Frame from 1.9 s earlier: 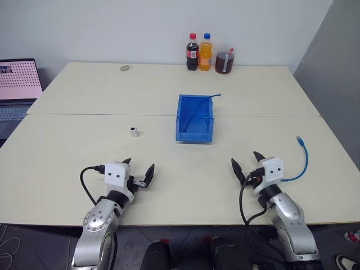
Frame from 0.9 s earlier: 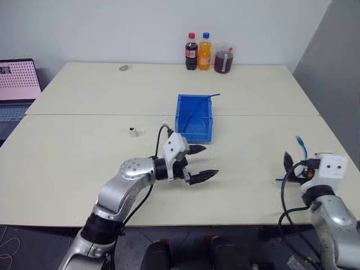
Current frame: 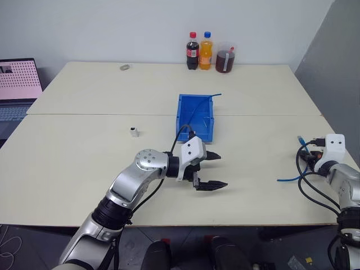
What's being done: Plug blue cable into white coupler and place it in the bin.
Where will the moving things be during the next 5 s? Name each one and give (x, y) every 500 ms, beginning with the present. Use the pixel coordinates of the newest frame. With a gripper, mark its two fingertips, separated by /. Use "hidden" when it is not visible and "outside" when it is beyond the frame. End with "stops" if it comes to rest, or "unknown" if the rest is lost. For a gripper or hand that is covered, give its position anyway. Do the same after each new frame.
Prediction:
blue network cable: (304, 164) (302, 160) (253, 166) (204, 173) (205, 172) (207, 173) (205, 172) (217, 164) (238, 151) (242, 148) (244, 148)
small white coupler: (134, 132) (132, 133) (132, 132) (135, 130) (143, 128) (144, 130) (142, 130) (140, 131) (137, 131) stops
left gripper: (221, 157)/(228, 184) (193, 176)/(201, 200) (159, 179)/(169, 199) (143, 171)/(154, 189) (155, 164)/(165, 183) (167, 165)/(173, 180) (170, 169)/(173, 177) (178, 167)/(180, 171) (192, 160)/(194, 164) (195, 159)/(196, 163) (194, 159)/(196, 163)
right gripper: (298, 152)/(309, 151) (290, 145)/(293, 142) (233, 154)/(234, 152) (181, 171)/(182, 161) (184, 178)/(188, 152) (192, 179)/(202, 156) (198, 171)/(211, 150) (199, 165)/(211, 147) (198, 163)/(208, 147) (193, 158)/(200, 148) (193, 156)/(196, 151)

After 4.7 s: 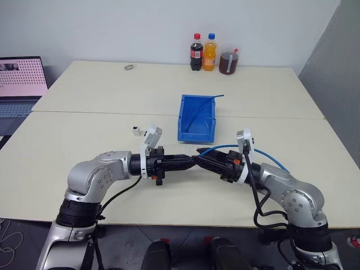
blue network cable: (241, 148) (245, 148) (244, 147) (246, 145) (244, 144) (242, 145) (242, 145) (246, 148) (249, 151) (237, 154) (230, 157)
small white coupler: (137, 131) (136, 131) (135, 132) (138, 130) (139, 130) (139, 130) hidden hidden (186, 178) stops
left gripper: (194, 159)/(196, 163) (195, 159)/(197, 163) (174, 163)/(180, 174) (134, 148)/(154, 155) (132, 133)/(152, 137) (134, 129)/(154, 131) (137, 130)/(147, 131) (165, 155)/(170, 159) (193, 179)/(193, 187) stops
right gripper: (192, 157)/(196, 150) (195, 155)/(196, 152) (195, 152)/(197, 149) (200, 148)/(201, 145) (198, 147)/(199, 145) (197, 148)/(198, 146) (197, 148)/(198, 146) (198, 154)/(199, 150) (199, 159)/(200, 155) (190, 167)/(191, 163) (185, 175)/(186, 170)

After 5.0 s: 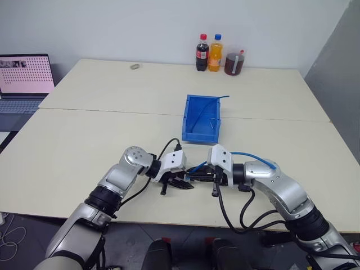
blue network cable: (230, 157) (230, 154) (228, 153) (222, 152) (232, 148) (226, 153) (226, 152) (225, 154) (224, 155) (223, 156) (235, 151)
small white coupler: (187, 178) (187, 178) (187, 178) (187, 179) (187, 178) (188, 179) (188, 179) (188, 179) (188, 179) (187, 180) (195, 175)
left gripper: (193, 179)/(195, 187) (194, 179)/(195, 187) (195, 180)/(195, 187) (194, 180)/(195, 188) (194, 180)/(195, 188) (195, 180)/(195, 188) (195, 180)/(195, 188) (195, 180)/(195, 188) (195, 180)/(195, 188) (194, 180)/(195, 188) (185, 169)/(188, 186)
right gripper: (185, 175)/(186, 170) (186, 173)/(188, 169) (186, 174)/(188, 170) (182, 174)/(183, 170) (189, 171)/(191, 166) (184, 173)/(186, 169) (185, 172)/(187, 168) (184, 174)/(186, 170) (184, 175)/(186, 171) (184, 176)/(186, 171) (194, 168)/(195, 164)

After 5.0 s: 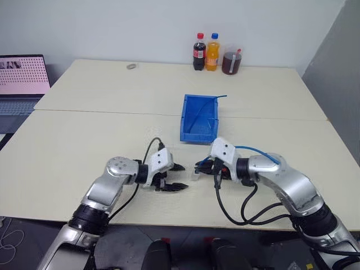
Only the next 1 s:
blue network cable: (235, 151) (253, 87) (225, 90)
small white coupler: (195, 175) (204, 109) (206, 120)
left gripper: (185, 169)/(188, 186) (174, 131)/(186, 153) (168, 129)/(181, 149)
right gripper: (194, 168)/(195, 164) (210, 98)/(211, 95) (226, 116)/(235, 105)

